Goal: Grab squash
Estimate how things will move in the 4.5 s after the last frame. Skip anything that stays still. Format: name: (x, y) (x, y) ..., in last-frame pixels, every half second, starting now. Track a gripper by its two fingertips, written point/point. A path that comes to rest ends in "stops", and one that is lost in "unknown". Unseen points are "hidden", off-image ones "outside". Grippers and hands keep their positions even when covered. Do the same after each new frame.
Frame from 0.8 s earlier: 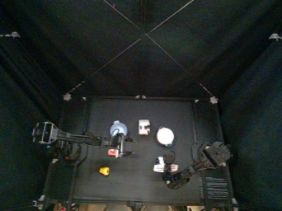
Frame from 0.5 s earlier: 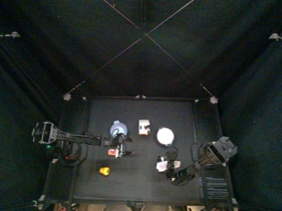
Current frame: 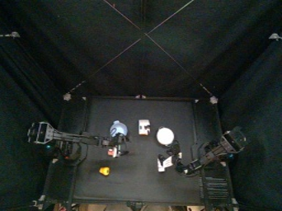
left gripper: (132, 142)/(130, 152) (124, 143)/(123, 153) (119, 146)/(117, 156) (113, 150)/(111, 160) (110, 154)/(107, 164) (108, 159)/(105, 169) (106, 163)/(104, 173) (105, 165)/(104, 175) stops
right gripper: (158, 156)/(166, 151) (159, 153)/(165, 147) (161, 152)/(165, 144) (163, 150)/(166, 142) stops

